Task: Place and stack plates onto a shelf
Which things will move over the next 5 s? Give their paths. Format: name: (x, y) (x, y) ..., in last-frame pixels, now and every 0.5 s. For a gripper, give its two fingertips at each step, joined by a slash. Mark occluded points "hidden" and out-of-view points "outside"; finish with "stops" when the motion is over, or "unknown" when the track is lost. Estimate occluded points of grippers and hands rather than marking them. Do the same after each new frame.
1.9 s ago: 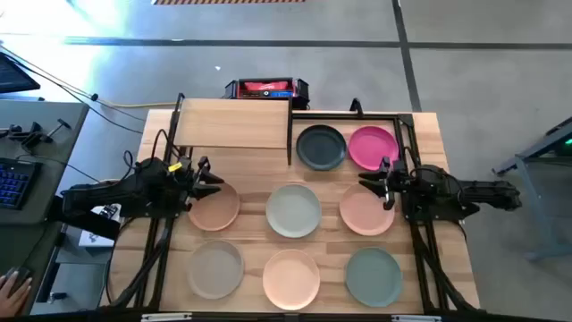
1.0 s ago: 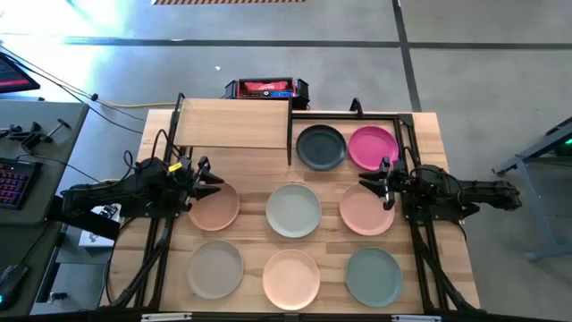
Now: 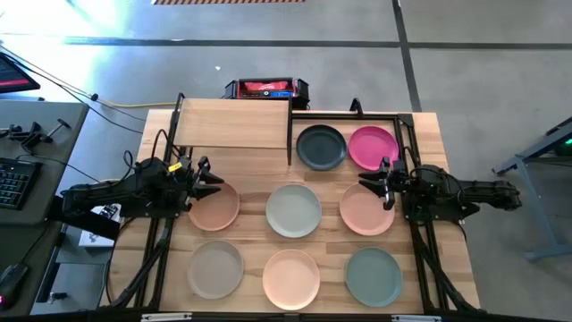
robot's left gripper: (224, 183)/(221, 190) (224, 183)/(221, 190) (224, 183)/(221, 190) (222, 164)/(221, 169) (208, 147)/(207, 153) (197, 136)/(197, 141) (175, 119)/(174, 125) (196, 115)/(197, 121) (217, 122)/(219, 128) (225, 123)/(229, 127) (227, 124)/(231, 128)
robot's right gripper: (359, 181)/(359, 176) (359, 181)/(359, 176) (359, 181)/(359, 176) (359, 181)/(359, 176) (359, 181)/(359, 176) (367, 169)/(366, 164) (401, 140)/(402, 133) (385, 121)/(390, 113) (374, 138)/(380, 131) (366, 156)/(371, 150) (361, 166)/(365, 160)

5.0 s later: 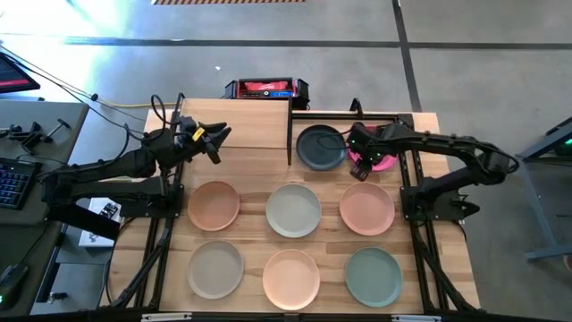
magenta plate: (373, 148) (373, 148) (373, 148) (375, 148) (380, 146) (384, 145) (374, 130) (353, 107) (333, 84) (296, 92) (270, 98)
robot's left gripper: (227, 124)/(231, 128) (227, 124)/(231, 129) (227, 124)/(231, 129) (227, 124)/(231, 129) (228, 124)/(231, 129) (228, 126)/(232, 130) (228, 126)/(232, 130) (229, 128)/(233, 132) (233, 133)/(235, 137) (234, 137)/(236, 140) (237, 143)/(238, 147)
robot's right gripper: (361, 166)/(365, 160) (358, 167)/(363, 161) (358, 169)/(362, 163) (362, 167)/(363, 167) (367, 168)/(367, 168) (370, 161)/(370, 161) (370, 148)/(370, 148) (352, 119)/(352, 119) (329, 112)/(329, 112) (297, 122)/(297, 122) (274, 125)/(274, 125)

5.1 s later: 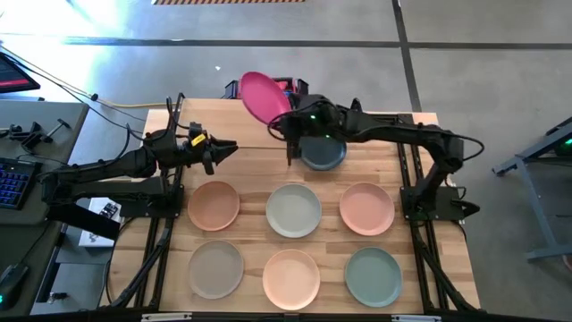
magenta plate: (265, 98) (256, 106) (257, 113) (258, 119) (258, 121) (258, 121) (255, 124) (254, 123) (253, 122) (254, 120) (261, 116)
robot's right gripper: (271, 126)/(271, 126) (267, 134)/(267, 134) (271, 142)/(271, 142) (273, 144)/(273, 144) (273, 143)/(273, 143) (274, 144)/(273, 144) (275, 144)/(273, 140) (269, 149)/(268, 146) (264, 146)/(263, 143) (268, 140)/(268, 137) (273, 138)/(273, 138)

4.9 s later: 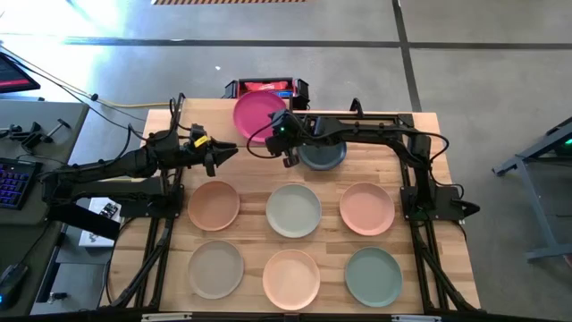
robot's right gripper: (272, 140)/(272, 140) (274, 139)/(274, 139) (274, 142)/(274, 142) (274, 143)/(274, 143) (274, 144)/(274, 143) (274, 145)/(274, 145) (276, 143)/(276, 141) (278, 144)/(277, 141) (280, 141)/(279, 137) (283, 154)/(283, 150) (304, 174)/(304, 170)

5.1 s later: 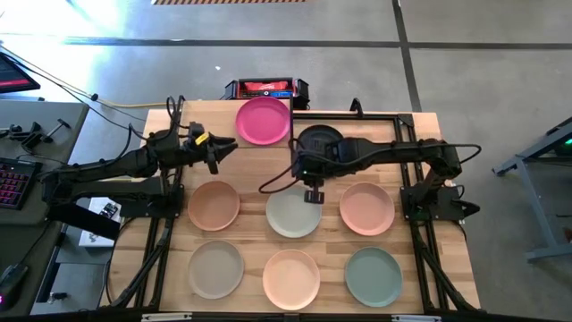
pale grey-green plate: (293, 211) (293, 211) (293, 211) (293, 211) (293, 211) (293, 211) (293, 211) (291, 211) (288, 204) (286, 199) (281, 186)
robot's left gripper: (236, 140)/(238, 145) (243, 158)/(244, 161) (260, 182)/(259, 188) (268, 193)/(267, 200) (269, 202)/(267, 210) (272, 216)/(268, 222) (273, 219)/(269, 226) (273, 217)/(269, 223) (271, 219)/(270, 221) (270, 226)/(270, 226) (269, 211)/(269, 211)
robot's right gripper: (304, 177)/(304, 173) (305, 183)/(306, 179) (315, 191)/(316, 188) (318, 204)/(319, 201) (321, 214)/(323, 211) (320, 217)/(322, 214) (317, 215)/(318, 212) stops

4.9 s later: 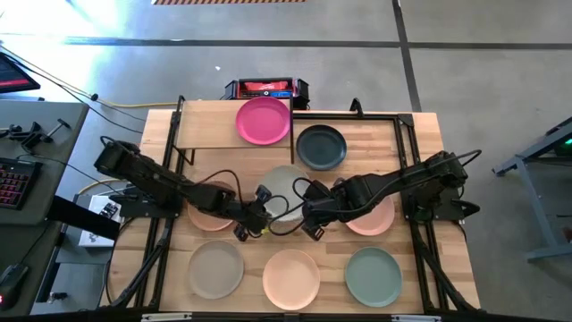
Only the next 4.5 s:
pale grey-green plate: (284, 193) (267, 156) (259, 128) (260, 116) stops
robot's left gripper: (271, 216)/(271, 216) (260, 179)/(260, 179) (255, 145)/(255, 145) (259, 140)/(259, 141) (260, 141)/(260, 141) (260, 138)/(260, 141) (258, 135)/(258, 143) (254, 138)/(255, 147) (246, 139)/(248, 147) (242, 167)/(242, 174)
robot's right gripper: (315, 212)/(317, 209) (314, 210)/(316, 207) (313, 211)/(315, 208) (312, 207)/(314, 204) (311, 208)/(314, 205) (310, 208)/(313, 205) (310, 209)/(313, 206) (310, 209)/(312, 206) (312, 219)/(315, 217) (320, 242)/(323, 239)

